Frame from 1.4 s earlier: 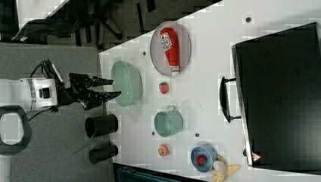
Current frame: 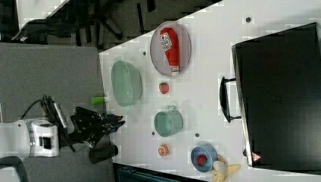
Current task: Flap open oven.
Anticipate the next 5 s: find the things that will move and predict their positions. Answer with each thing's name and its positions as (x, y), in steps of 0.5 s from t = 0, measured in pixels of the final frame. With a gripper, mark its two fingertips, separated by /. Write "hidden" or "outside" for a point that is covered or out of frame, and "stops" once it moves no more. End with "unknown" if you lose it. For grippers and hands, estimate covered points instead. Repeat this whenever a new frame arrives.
robot gripper: (125, 122)/(123, 117) (158, 119)/(155, 114) (190, 116)/(188, 112) (223, 114)/(220, 110) (227, 109)/(224, 107) (230, 104)/(226, 103) (231, 99)/(227, 100) (219, 98)/(216, 99) (217, 99)/(214, 101) (217, 100)/(214, 101) (192, 99)/(188, 99)

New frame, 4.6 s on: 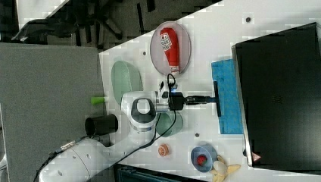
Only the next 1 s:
robot gripper: (217, 100)/(214, 101) (187, 99)/(183, 99) (140, 102)/(138, 99)

